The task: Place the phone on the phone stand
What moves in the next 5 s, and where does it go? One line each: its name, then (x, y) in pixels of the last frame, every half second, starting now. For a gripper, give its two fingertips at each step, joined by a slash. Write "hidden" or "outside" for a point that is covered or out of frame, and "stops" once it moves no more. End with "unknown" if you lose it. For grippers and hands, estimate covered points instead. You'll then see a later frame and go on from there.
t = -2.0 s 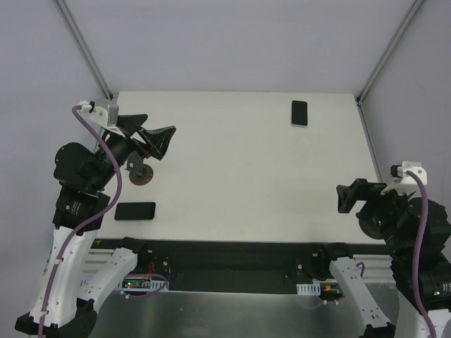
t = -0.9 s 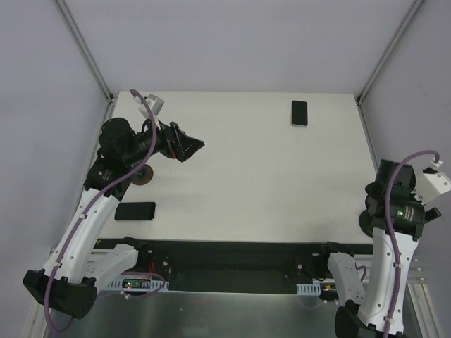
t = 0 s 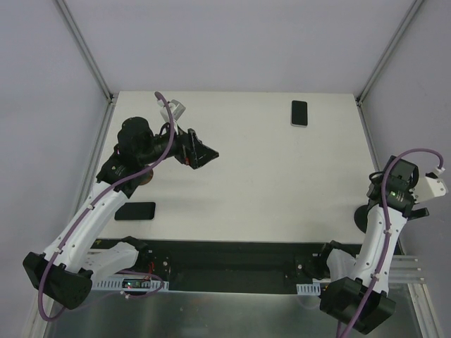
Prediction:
black round-base phone stand: (378, 213) (376, 212) (367, 207) (324, 199) (274, 191) (253, 188) stops
robot's left gripper: (203, 141)/(219, 152) (203, 141)/(219, 153) (203, 141)/(219, 152) (203, 141)/(219, 151) (203, 142)/(220, 148) (214, 158)/(225, 161) (221, 164)/(230, 166) stops
robot's right gripper: (386, 188)/(398, 215) (379, 187)/(390, 208) (369, 190)/(373, 194) (311, 169)/(317, 170) (247, 182)/(250, 178) (253, 192)/(263, 178) (260, 184)/(278, 175) (267, 179)/(286, 172) (298, 136)/(322, 144) (293, 110)/(313, 118) (297, 114)/(315, 122)

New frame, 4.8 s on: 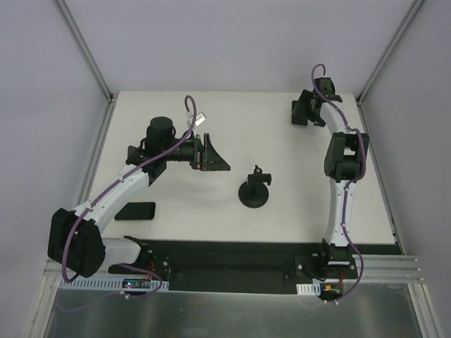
black smartphone: (300, 113) (300, 113) (300, 113) (299, 113) (299, 113) (298, 113) (299, 134) (300, 148) (299, 151) (299, 151) (301, 166)
robot's right gripper: (296, 114)/(314, 123) (292, 111)/(309, 120) (288, 117)/(307, 123) (290, 118)/(307, 123) (289, 117)/(307, 122) (291, 118)/(305, 122) (290, 127)/(304, 132) (288, 149)/(308, 157) (288, 146)/(308, 152) (293, 149)/(307, 153) (296, 165)/(312, 169)

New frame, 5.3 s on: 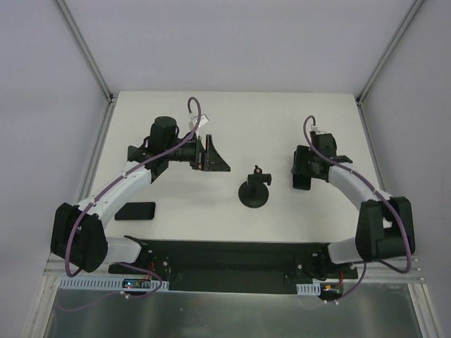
black smartphone: (302, 174) (289, 149) (261, 169) (253, 176) (241, 154) (249, 153) (253, 154) (255, 160) (256, 174) (263, 200) (260, 213)
robot's left gripper: (222, 166)/(231, 168) (232, 154)/(241, 158) (253, 158)/(262, 162) (257, 167)/(258, 168) (231, 144)/(232, 145) (237, 144)/(237, 144) (242, 147)/(242, 148) (243, 152)/(242, 152) (220, 152)/(229, 165) (247, 170)/(250, 193) (263, 212)/(261, 222)
robot's right gripper: (294, 169)/(310, 172) (280, 156)/(297, 148) (258, 182)/(270, 164) (259, 181)/(275, 162) (254, 181)/(275, 169) (254, 173)/(260, 164) (261, 164)/(262, 159) (267, 160)/(268, 157) (266, 169)/(267, 168) (272, 197)/(272, 195) (270, 208)/(270, 205)

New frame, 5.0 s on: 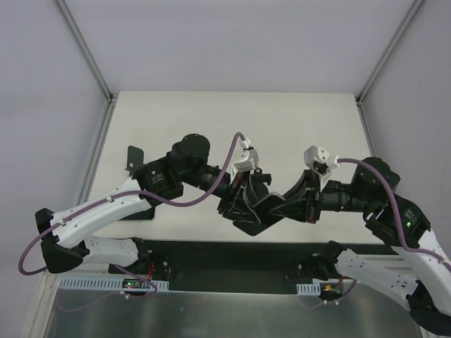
black smartphone: (260, 213) (256, 202) (253, 183) (263, 184) (263, 190) (255, 190) (240, 183) (229, 180) (231, 185) (237, 186) (251, 182)
robot's left gripper: (264, 212)/(262, 221) (266, 209)/(266, 210) (253, 183)/(254, 184) (265, 182)/(265, 183) (259, 166)/(260, 177) (264, 179)/(264, 179) (239, 165)/(240, 166) (231, 167)/(232, 168) (233, 171)/(234, 172) (241, 174)/(242, 175) (258, 167)/(258, 168)
robot's right gripper: (269, 208)/(269, 205) (266, 209)/(268, 193) (255, 211)/(261, 189) (255, 201)/(255, 198) (257, 211)/(256, 210) (252, 211)/(252, 210) (260, 195)/(278, 183) (268, 188)/(277, 185) (267, 180)/(276, 178) (268, 178)/(272, 177) (271, 176)/(272, 176)

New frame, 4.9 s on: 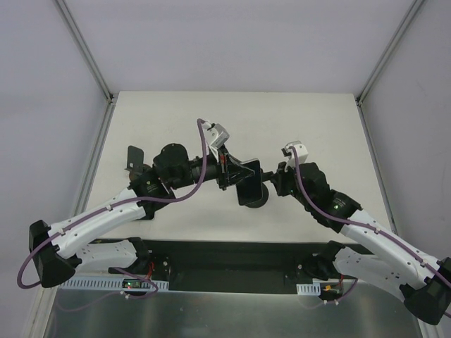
black round-base phone stand: (254, 187) (253, 190) (252, 192) (252, 192) (251, 193) (250, 194) (255, 193) (241, 178) (232, 186) (237, 214) (245, 217)
black smartphone: (249, 182) (257, 181) (265, 181) (264, 185) (264, 186) (260, 184) (264, 180) (249, 164) (237, 176) (239, 207) (248, 210)
robot's left gripper: (253, 168)/(254, 169) (270, 171)/(269, 172) (273, 172)/(273, 172) (273, 174)/(272, 175) (272, 180)/(272, 181) (265, 174)/(265, 176) (266, 168)/(267, 169) (253, 151)/(254, 151) (236, 162)/(237, 163) (248, 207)/(248, 208) (260, 208)/(260, 209)
robot's right gripper: (271, 176)/(272, 176) (270, 177)/(271, 177) (268, 179)/(269, 178) (268, 179)/(268, 179) (267, 179)/(267, 179) (266, 179)/(267, 178) (275, 179)/(275, 179) (264, 192)/(280, 189) (278, 197)/(301, 190) stops

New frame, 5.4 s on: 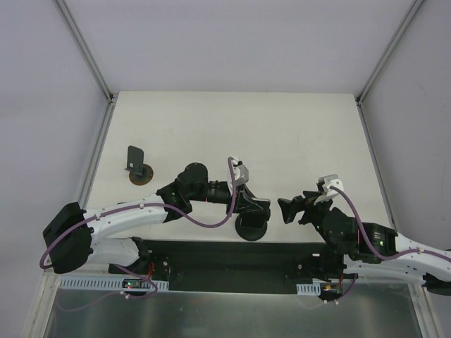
grey stand with wooden base: (139, 166) (139, 166) (139, 166) (139, 166) (139, 166) (139, 166) (142, 166) (161, 173) (187, 195) (203, 216) (205, 218)
robot's left gripper: (263, 205)/(263, 206) (265, 202)/(265, 203) (261, 189)/(266, 213) (189, 135)/(211, 145) (128, 156)/(153, 156) (125, 154)/(149, 155) (136, 153)/(152, 154) (155, 154)/(172, 156) (185, 188)/(201, 185) (193, 208)/(210, 204) (196, 207)/(213, 204)

